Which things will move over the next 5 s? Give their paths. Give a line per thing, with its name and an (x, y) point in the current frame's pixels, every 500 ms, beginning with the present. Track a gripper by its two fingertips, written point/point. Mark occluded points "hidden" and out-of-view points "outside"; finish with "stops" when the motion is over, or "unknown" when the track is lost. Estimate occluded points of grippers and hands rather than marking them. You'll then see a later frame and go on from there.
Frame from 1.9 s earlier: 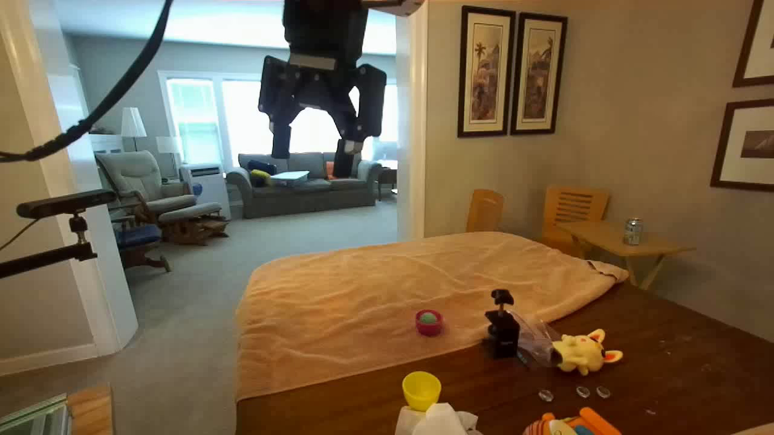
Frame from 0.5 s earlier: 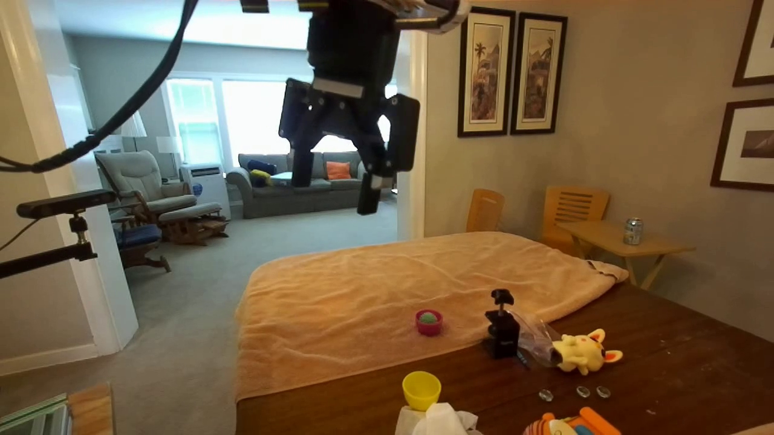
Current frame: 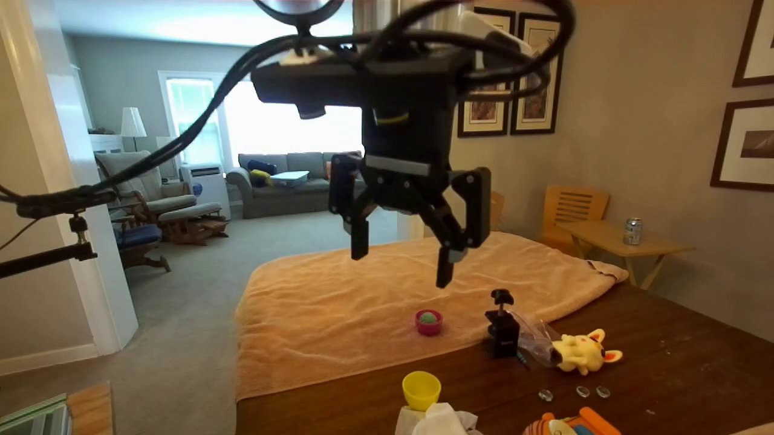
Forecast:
gripper: (442, 283)/(364, 258) (459, 312)/(387, 293) (447, 326)/(380, 305) (448, 325)/(380, 304) (461, 356)/(399, 346) (456, 378)/(400, 371) (455, 387)/(399, 378) (450, 381)/(395, 374) (446, 382)/(391, 376) (448, 392)/(393, 387) (443, 394)/(400, 390)

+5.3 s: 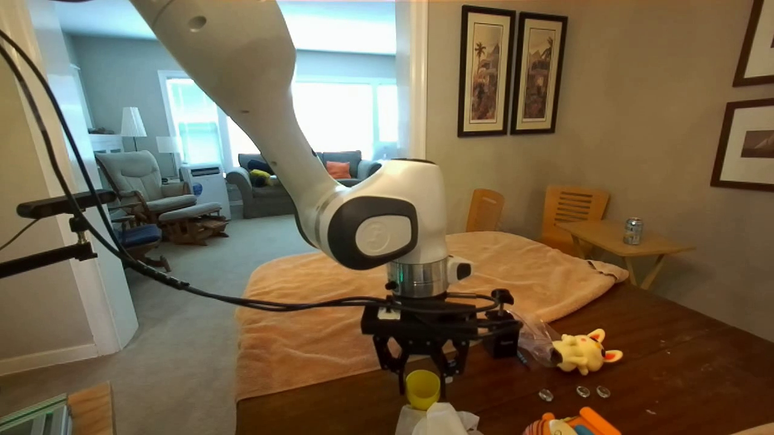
yellow plastic cup: (422, 389) (435, 395) (455, 397) (472, 399) (489, 392) (503, 382) (513, 378) (515, 378) (513, 378) (510, 380) (506, 381)
crumpled white tissue: (437, 423) (448, 424) (467, 425) (481, 424) (483, 422) (482, 421) (472, 421) (464, 421) stops
gripper: (441, 393)/(406, 391) (449, 396)/(413, 395) (478, 387)/(441, 397) (490, 384)/(453, 403) (503, 367)/(469, 394) (513, 354)/(486, 385) (517, 350)/(496, 382) (519, 351)/(501, 383) (512, 352)/(496, 382) stops

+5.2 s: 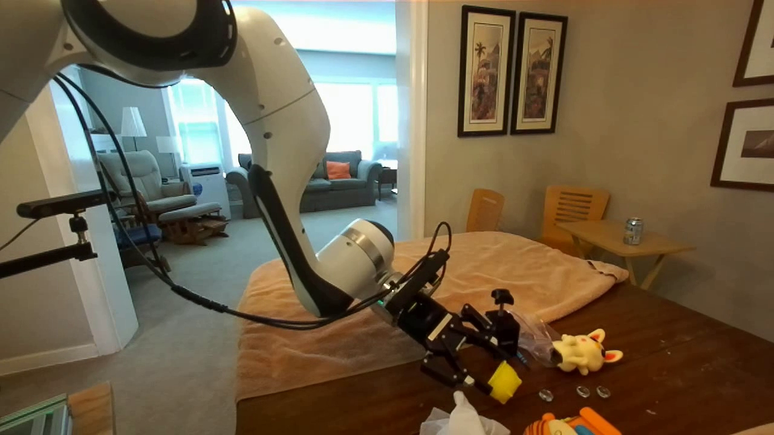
yellow plastic cup: (504, 382) (502, 376) (499, 371) (497, 367) (493, 372) (495, 374) (505, 385) (521, 394) stops
gripper: (506, 358)/(491, 386) (497, 362)/(480, 388) (498, 359)/(482, 386) (494, 344)/(485, 371) (491, 350)/(483, 376) (491, 350)/(482, 377) (489, 342)/(476, 381) (486, 341)/(471, 381) (491, 307)/(472, 347) (498, 322)/(458, 358) (503, 374)/(446, 394)

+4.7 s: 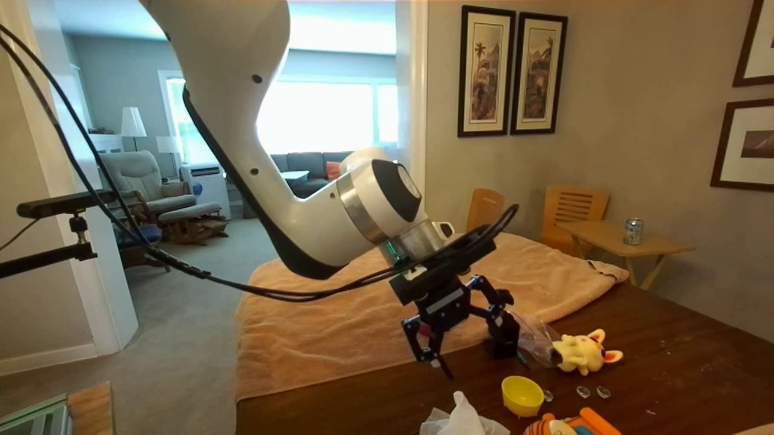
gripper: (499, 340)/(453, 372) (500, 381)/(442, 395) (499, 380)/(440, 392) (500, 384)/(441, 394) (501, 376)/(443, 384) (515, 397)/(454, 400) (518, 392)/(460, 396) (504, 385)/(448, 382) (503, 389)/(446, 381) (509, 391)/(451, 383) (490, 388)/(434, 373)

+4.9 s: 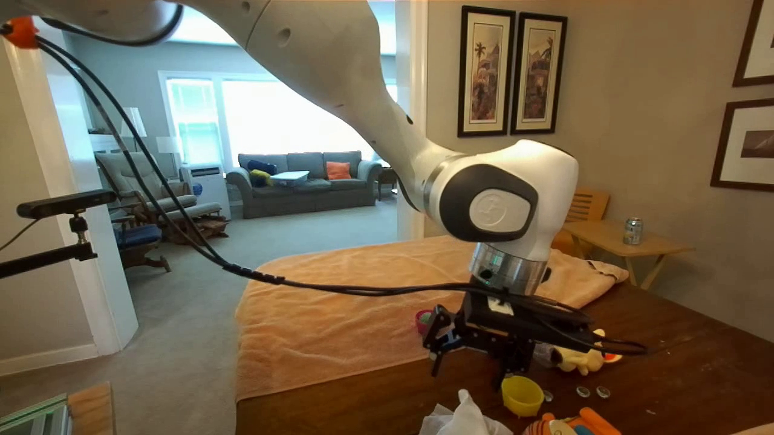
yellow plastic cup: (522, 395) (523, 397) (524, 397) (524, 394) (524, 394) (520, 393) (515, 392) (511, 392) (495, 381) (477, 372) (473, 369)
gripper: (493, 390)/(436, 375) (491, 394)/(436, 373) (502, 397)/(449, 377) (503, 375)/(451, 357) (506, 391)/(453, 370) (510, 391)/(458, 371) (509, 398)/(457, 377) (500, 389)/(450, 370) (483, 384)/(436, 366) (468, 378)/(423, 363) (460, 362)/(414, 347)

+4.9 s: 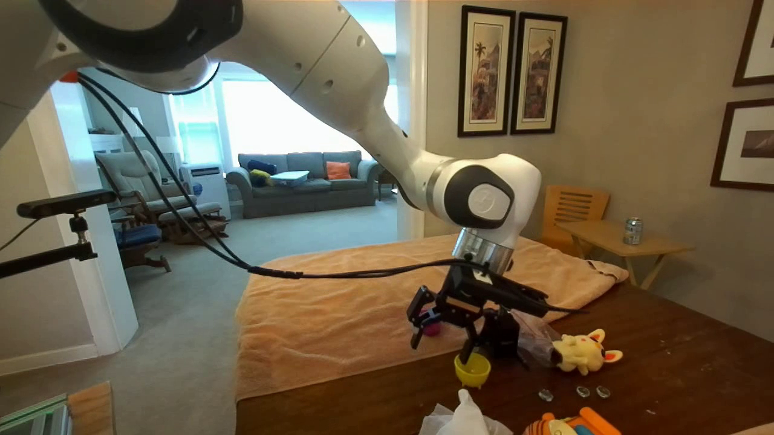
yellow plastic cup: (473, 369) (473, 369) (473, 369) (473, 369) (473, 369) (474, 368) (477, 365) (476, 364) (466, 369) (453, 370) (439, 366)
gripper: (461, 362)/(416, 348) (448, 363)/(403, 345) (450, 367)/(404, 347) (459, 374)/(411, 352) (461, 370)/(413, 346) (469, 375)/(422, 351) (470, 370)/(424, 347) (469, 376)/(423, 352) (464, 384)/(418, 360) (455, 392)/(409, 369) (443, 366)/(395, 347)

